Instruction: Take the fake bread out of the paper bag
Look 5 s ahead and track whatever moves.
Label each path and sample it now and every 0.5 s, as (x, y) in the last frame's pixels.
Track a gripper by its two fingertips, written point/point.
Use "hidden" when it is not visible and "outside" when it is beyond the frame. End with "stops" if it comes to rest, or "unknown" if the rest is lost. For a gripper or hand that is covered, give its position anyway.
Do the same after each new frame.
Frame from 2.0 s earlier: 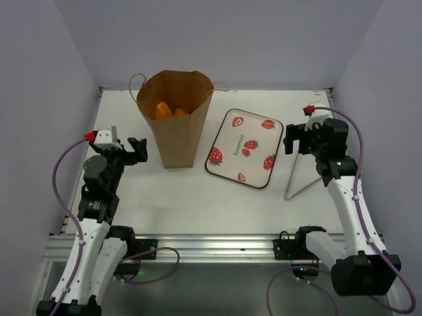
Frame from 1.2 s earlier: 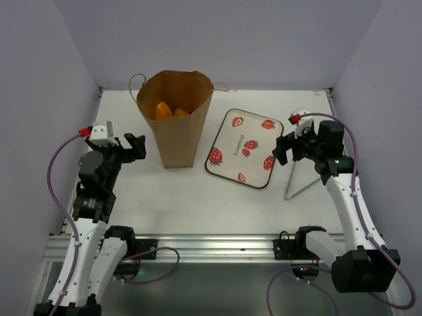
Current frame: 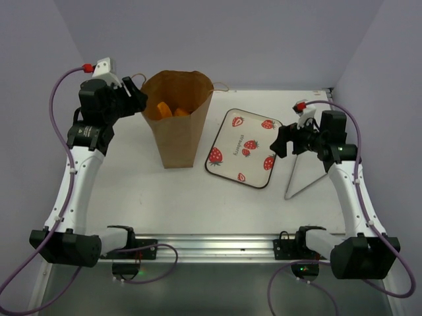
brown paper bag: (176, 118) (176, 118) (176, 118) (163, 109) (150, 100) (149, 97) (148, 105) (149, 113) (151, 116) stops
long orange baguette: (166, 122) (166, 122) (166, 122) (154, 117) (142, 113) (140, 107) (137, 113) (138, 122) (140, 127) stops
round orange bun: (181, 117) (181, 117) (181, 117) (164, 106) (146, 94) (144, 91) (149, 108) (154, 119) (156, 121) hidden hidden
robot's left gripper: (132, 99)/(146, 95) (133, 97)/(146, 95) (135, 97)/(144, 96) (141, 93)/(141, 93) (126, 70)/(126, 70) (119, 53)/(119, 53) (145, 92)/(145, 92) (151, 99)/(151, 99) (160, 111)/(163, 113) (152, 108)/(172, 116) (151, 102)/(172, 113)
robot's right gripper: (270, 147)/(289, 138) (272, 146)/(291, 138) (274, 144)/(294, 138) (276, 143)/(296, 137) (276, 144)/(296, 138) (277, 144)/(296, 138) (277, 144)/(296, 138) (274, 149)/(292, 141) (273, 154)/(290, 146) (283, 155)/(303, 148) (294, 161)/(317, 159)

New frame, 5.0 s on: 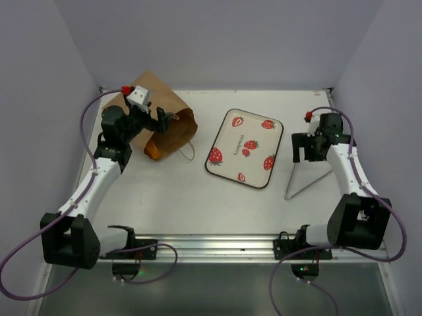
metal tongs: (306, 169) (306, 169) (306, 169) (306, 169) (309, 165) (309, 161) (308, 156) (308, 155) (309, 155) (310, 152) (313, 144)
robot's left gripper: (152, 103)/(173, 113) (143, 104)/(167, 113) stops
robot's right gripper: (294, 160)/(317, 158) (293, 173)/(317, 175) (286, 180)/(309, 187) (288, 184)/(310, 192) (294, 178)/(313, 183) (302, 172)/(317, 170) (301, 170)/(319, 166) (299, 166)/(319, 165) (301, 166)/(317, 164) (308, 162)/(310, 162) (312, 153)/(314, 153)

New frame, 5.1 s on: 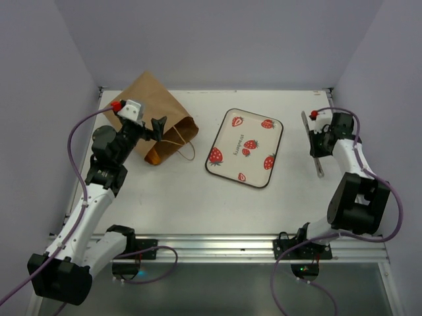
metal tongs: (313, 144) (313, 127) (300, 131) (252, 150) (214, 172) (195, 164) (181, 156) (176, 157) (171, 159) (172, 158) (178, 154)
robot's left gripper: (141, 105)/(166, 116) (141, 105)/(166, 116) (141, 105)/(166, 116) (142, 109)/(167, 122) (135, 118)/(161, 128) (129, 134)/(154, 141) (123, 137)/(149, 142) (122, 137)/(149, 143) (122, 137)/(149, 143) (123, 137)/(149, 143) (133, 140)/(158, 147)
robot's right gripper: (311, 153)/(314, 152) (311, 133)/(320, 131) (299, 138)/(307, 135) (255, 159)/(260, 151) (217, 180)/(221, 173) (195, 170)/(200, 164) (185, 163)/(190, 157) (179, 162)/(185, 156) (178, 166)/(183, 160) (179, 164)/(183, 159) (184, 160)/(188, 154)

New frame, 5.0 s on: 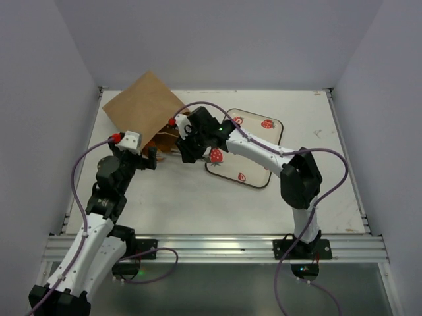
long orange baguette: (138, 133) (139, 134) (141, 135) (142, 137) (146, 138) (157, 143) (167, 145) (180, 144) (189, 142) stops
metal tongs: (177, 154) (180, 153) (183, 153) (187, 152) (193, 152) (210, 154) (221, 152) (238, 148) (248, 149) (239, 144) (229, 142)
robot's left gripper: (131, 140)/(156, 146) (136, 136)/(158, 143) (140, 134)/(157, 141) (149, 137)/(152, 139) (149, 134)/(151, 135) (150, 131)/(151, 131) stops
robot's right gripper: (184, 161)/(188, 155) (185, 160)/(189, 154) (186, 159)/(189, 154) (187, 159)/(190, 154) (196, 157)/(200, 152) (213, 161)/(216, 156) (224, 156)/(227, 152) (238, 152)/(241, 148) (253, 155)/(255, 152) (240, 153)/(242, 149) (232, 148)/(236, 138)

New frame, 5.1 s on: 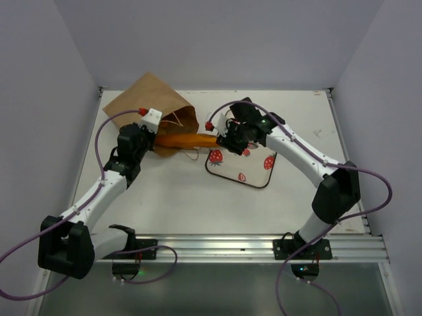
long orange baguette: (190, 141) (190, 141) (190, 141) (191, 139) (213, 140) (248, 141) (252, 133) (251, 133) (251, 133) (241, 136) (240, 136)
metal tongs: (228, 142) (219, 143) (210, 144) (221, 143) (245, 147) (275, 153) (271, 143) (270, 142) (271, 140) (269, 134) (265, 132)
robot's right gripper: (230, 150)/(233, 140) (226, 150)/(228, 138) (221, 148)/(221, 141) (223, 147)/(224, 140) (254, 157)/(256, 150) (279, 159)/(283, 153) (271, 150)/(277, 148) (272, 148)/(278, 146) (271, 144)/(279, 142) (270, 138)/(279, 135) (268, 137)/(276, 133)

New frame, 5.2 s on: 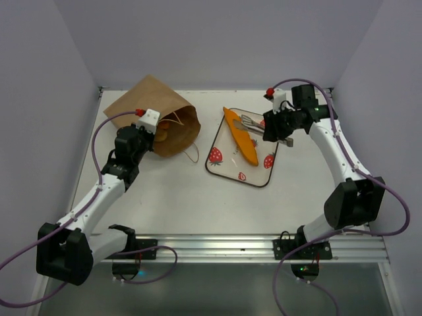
metal tongs: (264, 132) (220, 142) (188, 148) (182, 150) (182, 150) (182, 150) (180, 149) (179, 149) (184, 152) (197, 151) (211, 147)
pale yellow bread piece: (159, 134) (158, 137) (157, 140) (157, 141) (157, 142) (157, 143) (157, 143) (158, 143) (161, 146) (170, 145) (181, 136)
robot's right gripper: (263, 139)/(270, 134) (216, 155)/(218, 147) (189, 154)/(192, 146) (195, 153)/(196, 144) (190, 156)/(189, 147) (192, 156)/(190, 148) (194, 154)/(192, 145) (191, 151)/(190, 147) (193, 150)/(193, 147) (205, 157)/(205, 154) (241, 153)/(242, 150)

